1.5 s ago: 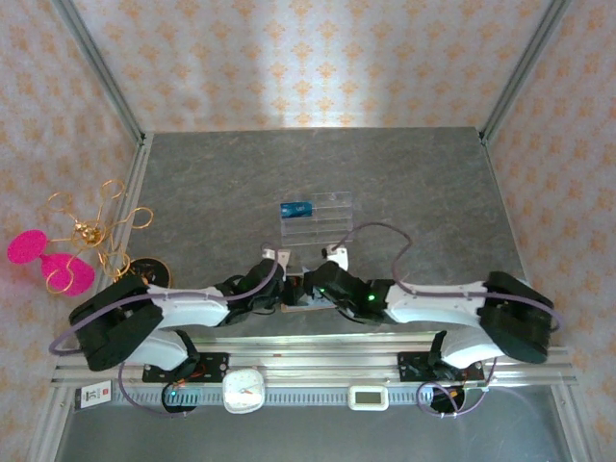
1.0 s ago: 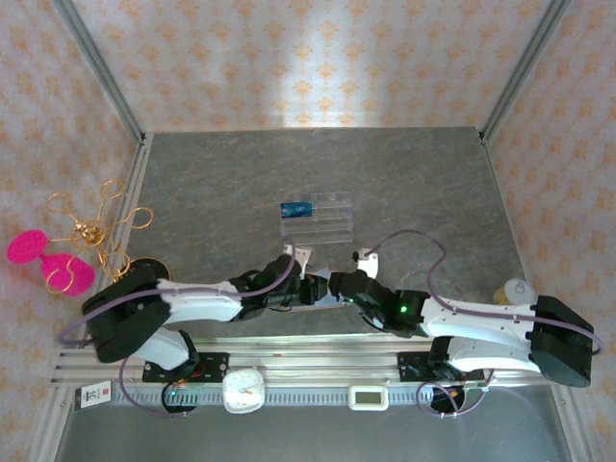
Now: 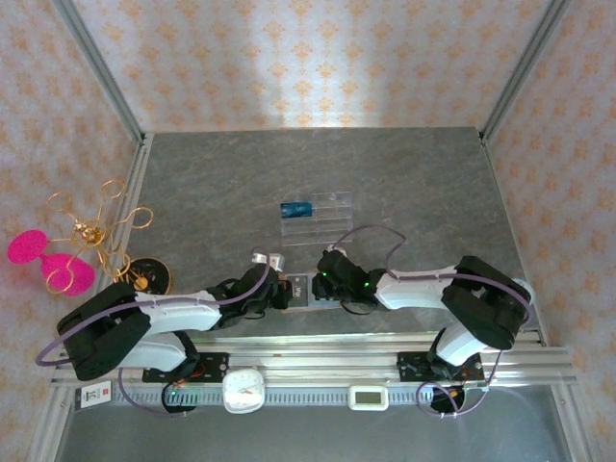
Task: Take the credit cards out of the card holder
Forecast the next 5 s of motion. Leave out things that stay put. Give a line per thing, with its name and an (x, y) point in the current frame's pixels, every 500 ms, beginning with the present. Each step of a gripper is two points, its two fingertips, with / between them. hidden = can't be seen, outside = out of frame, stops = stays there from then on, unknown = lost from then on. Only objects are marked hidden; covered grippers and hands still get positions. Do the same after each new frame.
robot's right gripper: (315, 285)/(318, 285) (302, 284)/(307, 284) (305, 284)/(311, 284) (307, 283)/(312, 283) (310, 287)/(311, 287) (316, 287)/(316, 287) (308, 289)/(311, 289) (308, 293)/(310, 293) (309, 293)/(309, 293) (315, 292)/(315, 292) (319, 291)/(321, 291)

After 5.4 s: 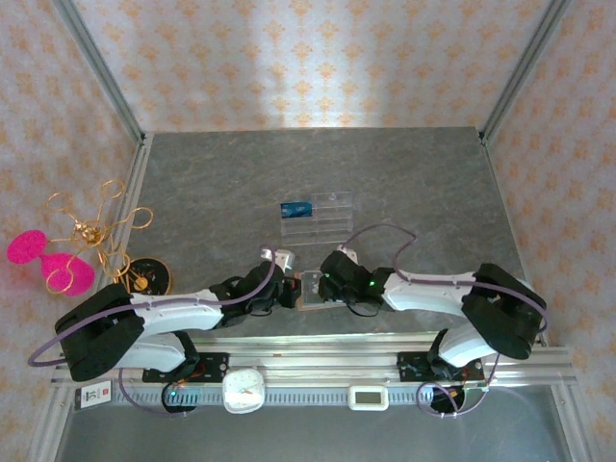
robot's left gripper: (301, 283)/(301, 283) (304, 278)/(304, 278) (301, 279)/(301, 279) (299, 280)/(299, 280) (298, 280)/(298, 280) (308, 282)/(308, 282) (315, 289)/(315, 289) (316, 288)/(316, 288) (313, 287)/(313, 287) stops
robot's right gripper: (324, 286)/(331, 287) (318, 289)/(325, 289) (317, 291)/(324, 292) (317, 291)/(324, 291) (323, 290)/(330, 290) (328, 281)/(333, 281) (334, 284)/(338, 284) (330, 286)/(335, 286) (338, 286)/(338, 286) (327, 292)/(327, 292) (325, 293)/(328, 293)

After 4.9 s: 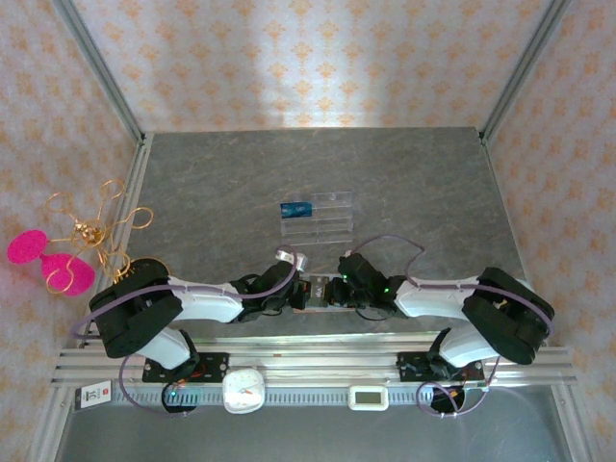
black VIP card: (319, 292) (325, 288) (336, 277) (330, 286) (331, 275) (327, 249) (311, 221) (301, 207) (300, 210) (299, 214) (297, 217)
robot's left gripper: (310, 287)/(310, 287) (310, 287)/(310, 287) (311, 279)/(311, 279) (317, 288)/(317, 288) (322, 287)/(322, 287) (304, 255)/(321, 259) (270, 236)/(300, 243) (261, 231)/(294, 238) stops
robot's right gripper: (326, 293)/(328, 293) (334, 289)/(334, 289) (343, 276)/(343, 276) (335, 285)/(336, 285) (336, 284)/(336, 284) (334, 239)/(334, 239) (310, 203)/(310, 203) (311, 202)/(311, 202) (306, 212)/(306, 212) (302, 213)/(302, 213) (299, 217)/(299, 217)

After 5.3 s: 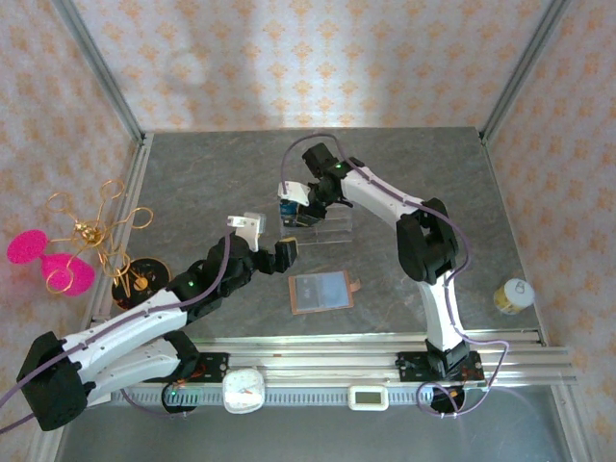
robot's left gripper: (260, 232)/(292, 239) (257, 236)/(288, 241) (257, 246)/(284, 248) (254, 254)/(279, 254) (268, 269)/(277, 269) (289, 287)/(289, 287) (317, 294)/(319, 294) (299, 282)/(303, 282) (289, 288)/(290, 288) stops
robot's right gripper: (299, 220)/(300, 214) (290, 218)/(294, 206) (298, 263)/(309, 257) (297, 297)/(308, 290) (301, 292)/(301, 292) (296, 291)/(301, 289) (317, 276)/(327, 276) (312, 285)/(317, 284) (301, 293)/(307, 293) (306, 292)/(309, 292) (307, 291)/(307, 291)

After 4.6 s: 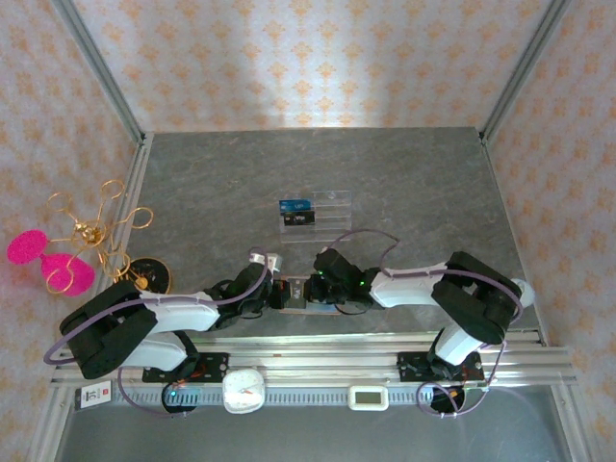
black VIP card: (296, 294) (300, 294) (302, 294) (303, 294) (302, 294) (306, 293) (303, 257) (300, 221) (285, 204) (295, 209) (296, 211)
robot's left gripper: (290, 287)/(290, 287) (290, 286)/(290, 286) (292, 288)/(292, 288) (298, 290)/(298, 290) (299, 290)/(299, 290) (300, 290)/(300, 290) (296, 287)/(296, 287) (264, 246)/(285, 248) (249, 246)/(282, 250) (241, 238)/(275, 244) (238, 236)/(272, 242)
robot's right gripper: (306, 292)/(308, 292) (308, 291)/(308, 291) (314, 293)/(314, 293) (311, 293)/(316, 293) (308, 291)/(313, 292) (313, 291)/(313, 291) (337, 277)/(337, 277) (323, 204)/(323, 204) (292, 203)/(292, 203) (296, 208)/(296, 208) (298, 208)/(298, 208)

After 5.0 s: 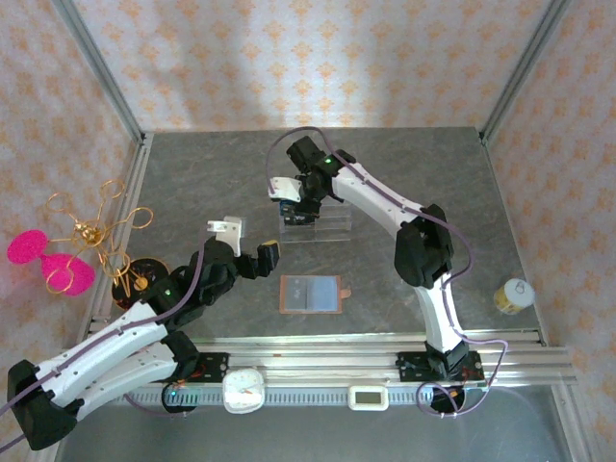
robot's left gripper: (238, 236)/(272, 242) (238, 237)/(272, 242) (238, 237)/(273, 241) (239, 236)/(273, 241) (239, 237)/(274, 242) (241, 237)/(275, 242) (241, 237)/(274, 242) (242, 242)/(273, 244) (244, 254)/(271, 253) (242, 260)/(266, 259) (273, 278)/(274, 277)
robot's right gripper: (298, 208)/(298, 208) (302, 211)/(302, 211) (299, 213)/(299, 213) (296, 214)/(296, 214) (293, 214)/(293, 214) (291, 213)/(291, 213) (291, 215)/(292, 207) (286, 207)/(292, 198) (286, 290)/(295, 283) (290, 293)/(293, 291) (295, 292)/(295, 292)

